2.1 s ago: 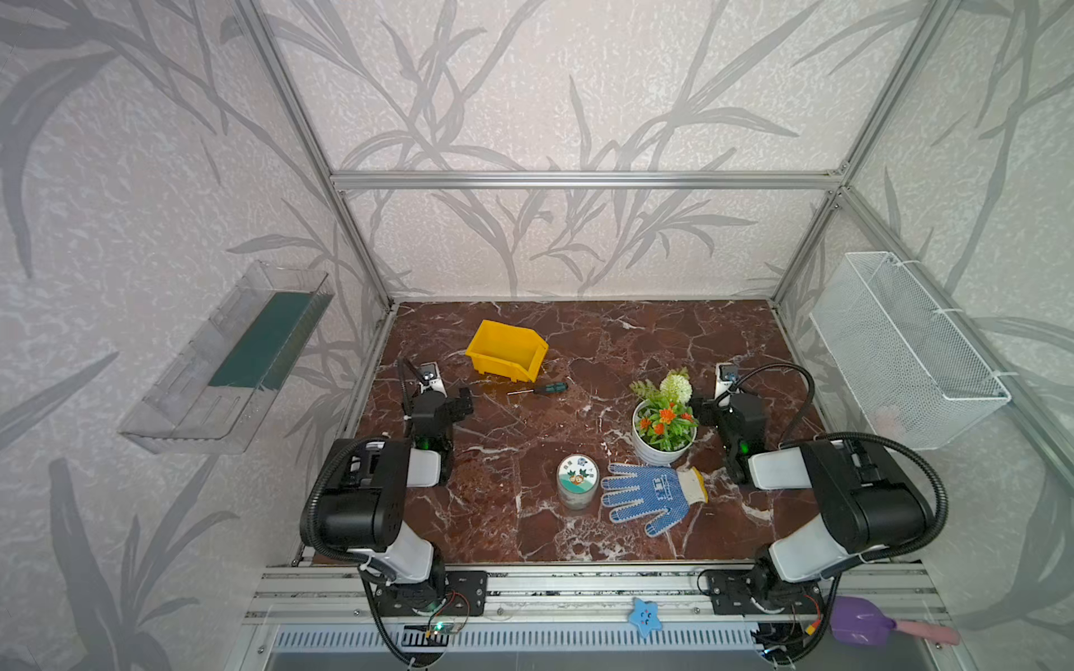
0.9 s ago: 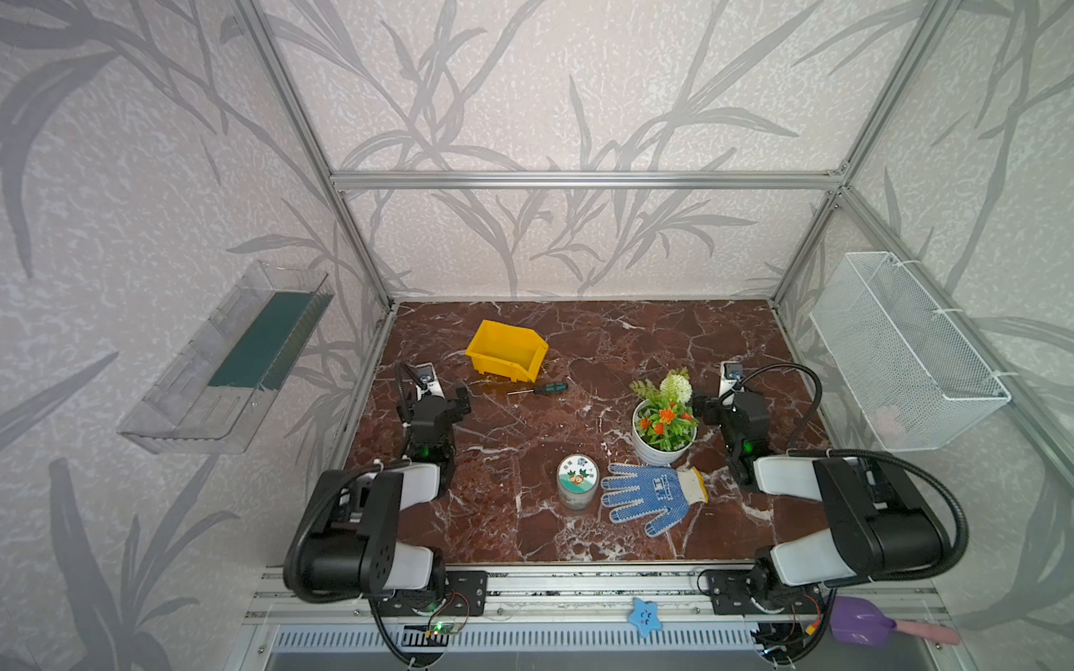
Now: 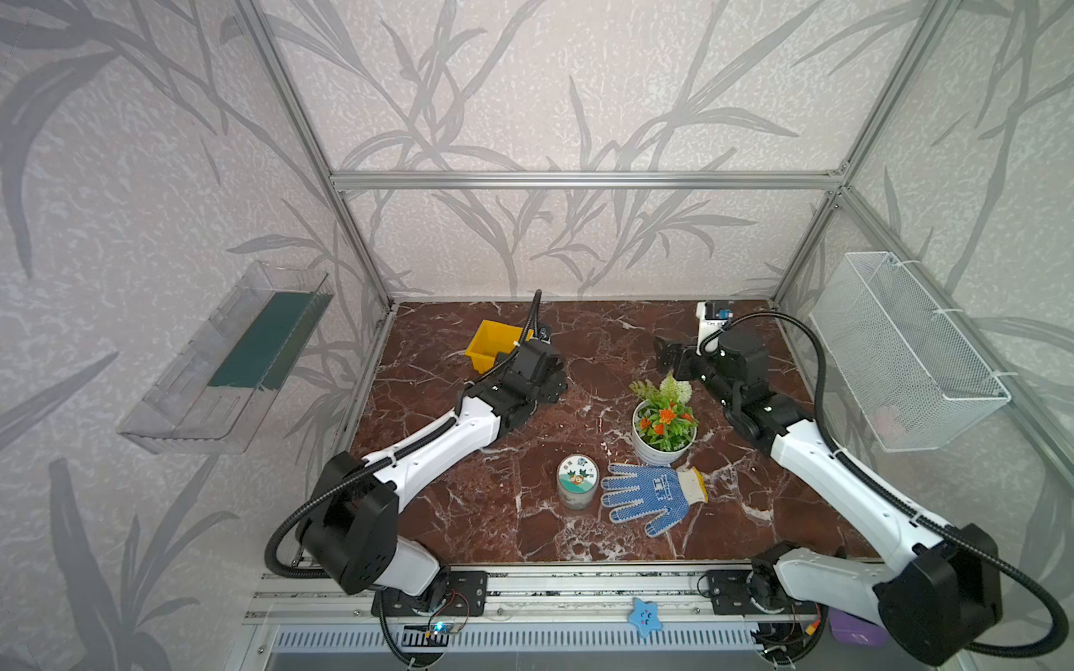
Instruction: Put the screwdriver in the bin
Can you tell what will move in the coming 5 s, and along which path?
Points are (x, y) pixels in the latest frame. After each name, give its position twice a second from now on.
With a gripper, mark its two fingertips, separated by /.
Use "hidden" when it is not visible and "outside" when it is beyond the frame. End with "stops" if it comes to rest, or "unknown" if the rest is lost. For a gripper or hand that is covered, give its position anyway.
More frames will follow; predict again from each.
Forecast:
left gripper: (530, 381)/(566, 386) (545, 399)/(569, 408) (541, 396)/(567, 408) (536, 388)/(560, 399) (542, 388)/(560, 396) (549, 389)/(555, 394) (549, 362)/(555, 367) (532, 348)/(539, 352) (507, 361)/(513, 362) stops
right gripper: (656, 341)/(685, 347) (643, 366)/(670, 371) (647, 369)/(676, 374) (648, 369)/(676, 374) (648, 369)/(676, 374) (648, 369)/(676, 374) (642, 353)/(658, 367) (625, 344)/(636, 363) (602, 345)/(611, 365) (596, 344)/(604, 364) (592, 339)/(601, 359)

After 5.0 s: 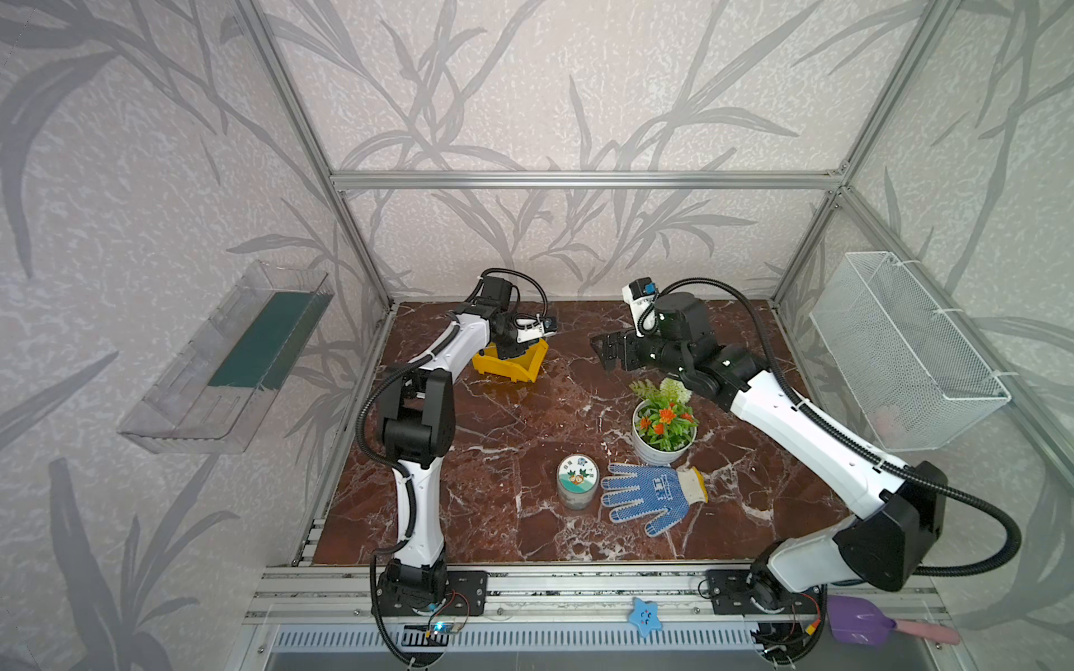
left gripper: (502, 359)/(508, 359) (505, 362)/(512, 362) (507, 361)/(513, 359) (506, 362)/(519, 358) (505, 364)/(528, 356) (487, 354)/(519, 346) (453, 339)/(492, 333) (394, 373)/(453, 366) (392, 413)/(453, 400) (408, 407)/(469, 399) (404, 397)/(466, 389)
right gripper: (592, 339)/(601, 359) (591, 342)/(601, 361) (591, 342)/(601, 361) (595, 343)/(603, 362) (600, 344)/(608, 364) (636, 344)/(656, 358) (693, 344)/(733, 349) (708, 371)/(773, 374) (698, 405)/(762, 405) (691, 413)/(748, 412) (689, 403)/(748, 399)

